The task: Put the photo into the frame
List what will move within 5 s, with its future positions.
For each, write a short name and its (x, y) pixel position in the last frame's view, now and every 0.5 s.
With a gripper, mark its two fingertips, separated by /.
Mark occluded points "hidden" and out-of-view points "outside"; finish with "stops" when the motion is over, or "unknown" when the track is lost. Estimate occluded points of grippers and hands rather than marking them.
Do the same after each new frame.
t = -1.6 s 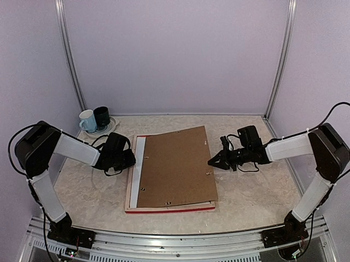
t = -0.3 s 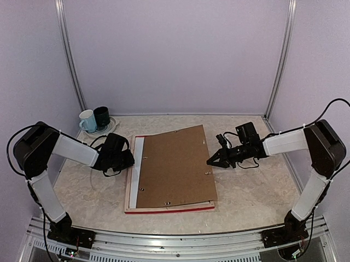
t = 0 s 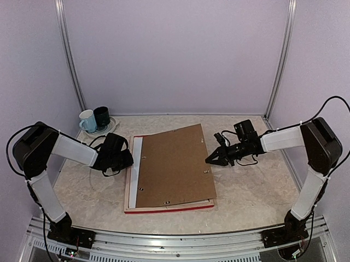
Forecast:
brown backing board: (174, 166) (174, 166) (173, 166) (172, 167) (171, 168) (167, 170) stops
robot's left gripper: (129, 162)/(132, 161) (129, 162)/(132, 161) (129, 162)/(133, 161) (130, 162)/(134, 161) (130, 163)/(133, 161) (130, 163)/(133, 161) (130, 163)/(133, 161) (129, 164)/(134, 161) (122, 169)/(135, 164) (145, 153)/(159, 150) (149, 153)/(162, 151)
robot's right gripper: (206, 162)/(206, 162) (211, 160)/(211, 161) (209, 161)/(210, 161) (203, 163)/(203, 163) (203, 166)/(204, 166) (199, 169)/(200, 169) (198, 171)/(201, 172) (206, 163)/(212, 164) (204, 164)/(218, 162) (199, 149)/(215, 146) (196, 149)/(212, 146)

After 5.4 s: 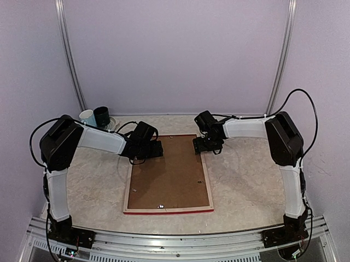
robot's right gripper: (196, 150)/(211, 147) (195, 149)/(210, 147) (194, 150)/(208, 149) (196, 151)/(207, 150) (197, 152)/(206, 150) (199, 152)/(205, 151) (201, 153)/(206, 152) (202, 152)/(206, 152) (202, 152)/(206, 152) (195, 141)/(213, 139) (201, 169)/(220, 164)

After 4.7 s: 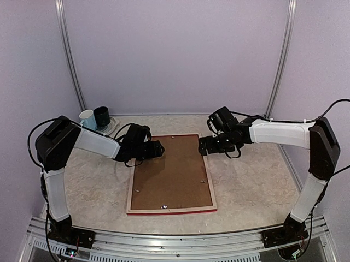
robot's left gripper: (151, 154)/(164, 150) (151, 158)/(165, 155) (163, 163)/(177, 162) (168, 164)/(182, 163) (170, 164)/(183, 163) stops
robot's right gripper: (199, 150)/(219, 148) (198, 177)/(216, 169) (200, 177)/(215, 170) (202, 181)/(215, 174) (202, 178)/(212, 174) (201, 178)/(212, 173) (206, 184)/(216, 179) (207, 183)/(217, 178) (207, 179)/(217, 175) (205, 182)/(215, 177) (205, 178)/(215, 173)

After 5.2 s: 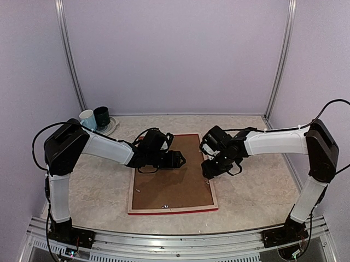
robot's right gripper: (204, 175)/(214, 171) (206, 181)/(216, 176) (209, 180)/(218, 176) (208, 184)/(218, 179) (208, 183)/(218, 178) (209, 183)/(217, 177) (208, 184)/(216, 178) (207, 184)/(215, 179) (206, 183)/(211, 179) (205, 178)/(214, 173) (208, 180)/(217, 175)

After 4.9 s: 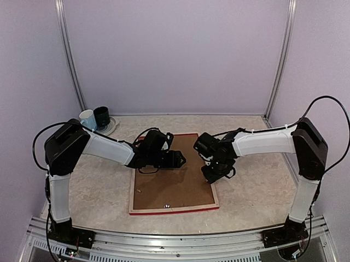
robot's left gripper: (171, 162)/(185, 161) (171, 162)/(185, 161) (171, 162)/(185, 161) (171, 162)/(185, 161) (171, 162)/(185, 161) (171, 162)/(185, 162) (171, 163)/(185, 162) (171, 163)/(185, 162) (172, 162)/(185, 161) (171, 162)/(184, 161) (159, 162)/(176, 160)
robot's right gripper: (208, 180)/(217, 175) (206, 181)/(214, 176) (208, 182)/(216, 177) (209, 179)/(217, 174) (208, 181)/(217, 176) (208, 182)/(216, 178) (209, 183)/(216, 179) (209, 182)/(214, 179) (210, 180)/(214, 178) (209, 181)/(220, 177) (212, 171)/(229, 167)

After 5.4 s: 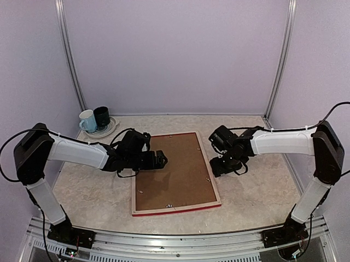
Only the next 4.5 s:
brown backing board: (171, 170) (171, 170) (176, 170) (179, 170) stops
red-edged wooden picture frame: (171, 170) (171, 170) (176, 170) (179, 170) stops
robot's left gripper: (148, 163)/(167, 160) (160, 169)/(177, 167) (169, 174)/(183, 172) (172, 173)/(184, 170) (171, 172)/(183, 170) (168, 175)/(182, 174) (172, 177)/(186, 177) (172, 177)/(186, 177) (172, 177)/(186, 177) (167, 162)/(185, 160)
robot's right gripper: (213, 173)/(227, 168) (205, 173)/(218, 165) (213, 177)/(225, 168) (216, 181)/(228, 172) (215, 170)/(229, 164) (212, 178)/(224, 174) (213, 182)/(224, 178) (214, 182)/(222, 180) (216, 180)/(221, 179) (215, 179)/(226, 176)

